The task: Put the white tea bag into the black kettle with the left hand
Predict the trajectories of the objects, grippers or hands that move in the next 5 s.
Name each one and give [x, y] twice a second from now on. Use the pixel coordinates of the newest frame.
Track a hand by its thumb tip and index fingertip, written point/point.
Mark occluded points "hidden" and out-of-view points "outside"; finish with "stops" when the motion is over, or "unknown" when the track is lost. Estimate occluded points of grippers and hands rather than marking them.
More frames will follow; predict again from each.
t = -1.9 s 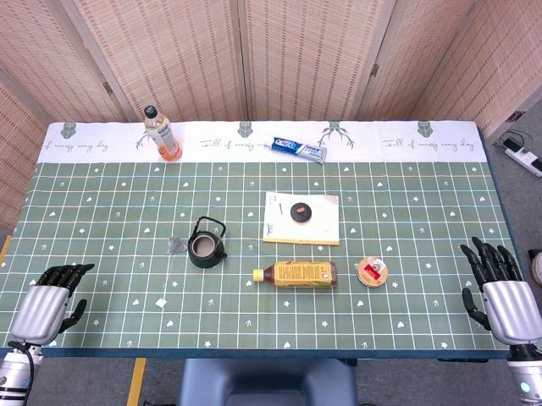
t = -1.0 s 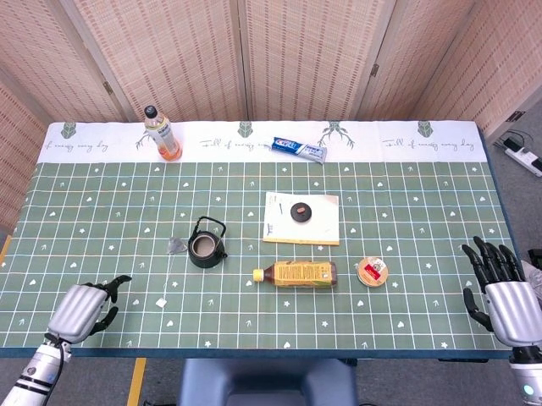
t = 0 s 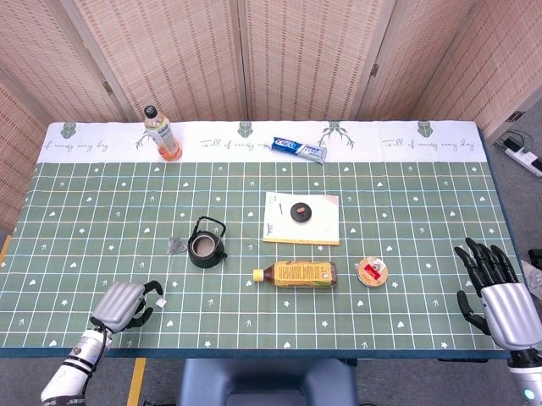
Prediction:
left hand: [152, 309]/[161, 293] [156, 314]/[163, 300] [158, 313]/[166, 297] [160, 311]/[167, 297] [160, 309]/[166, 297] [159, 307]/[164, 297] [159, 304]/[162, 297] [157, 303]/[159, 296] [156, 301]/[159, 297] [159, 299]/[161, 296] [163, 287]/[166, 285]
right hand: [461, 292]/[456, 248] [462, 293]/[456, 249] [464, 293]/[460, 248] [465, 293]/[460, 248] [466, 292]/[462, 247] [468, 291]/[465, 246] [469, 289]/[466, 245] [469, 287]/[466, 243] [471, 286]/[468, 242] stops

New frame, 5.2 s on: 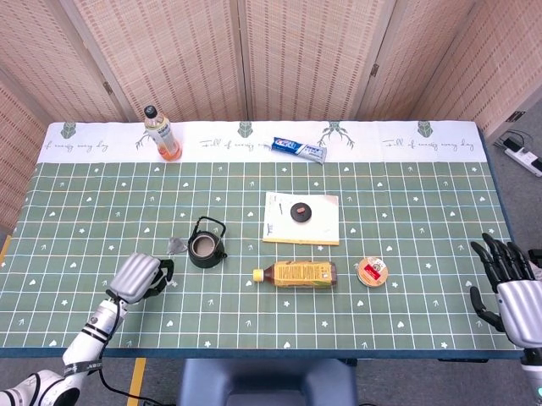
white tea bag: [176, 247] [178, 246] [186, 231] [191, 227] [210, 232] [216, 231] [218, 231] [200, 230] [198, 231] [197, 243] [200, 244]
left hand: [166, 281]/[169, 278] [181, 244]/[184, 244] [188, 216]/[190, 215] [206, 208]/[209, 209] [219, 216]/[222, 216] [213, 213]/[215, 213] [201, 206]/[204, 206] [186, 202]/[188, 202] [178, 206]/[181, 206] [172, 212]/[175, 212] [176, 213]/[179, 212]
right hand: [473, 287]/[472, 243] [484, 283]/[484, 238] [489, 278]/[491, 233] [495, 277]/[500, 231] [496, 278]/[501, 232] [497, 278]/[502, 232] stops

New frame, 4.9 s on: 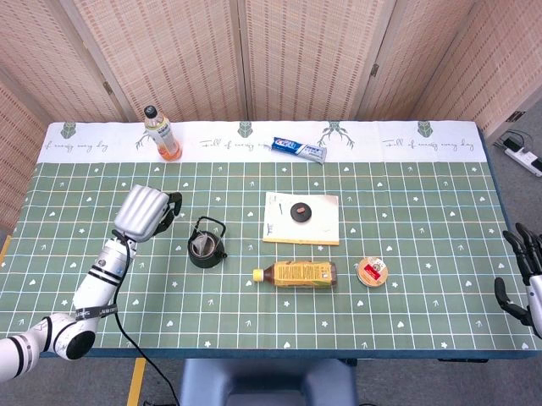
left hand: [173, 213]/[176, 213] [188, 211]/[191, 210] [169, 215]/[171, 214] [160, 228]/[163, 226] [152, 233]/[155, 232] [142, 233]/[145, 230] [147, 238]/[154, 214] [154, 247]/[162, 211] [179, 278]/[194, 235] [197, 282]/[210, 241] [192, 271]/[211, 229]

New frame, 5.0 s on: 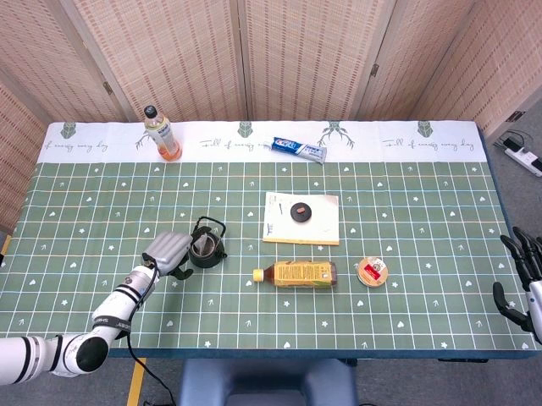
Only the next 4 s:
left hand: [192, 271]/[211, 229] [183, 277]/[201, 239] [185, 278]/[201, 241] [185, 282]/[199, 247] [186, 285]/[200, 251] [195, 282]/[210, 246] [165, 274]/[176, 233] [107, 283]/[116, 236] [75, 302]/[81, 261]

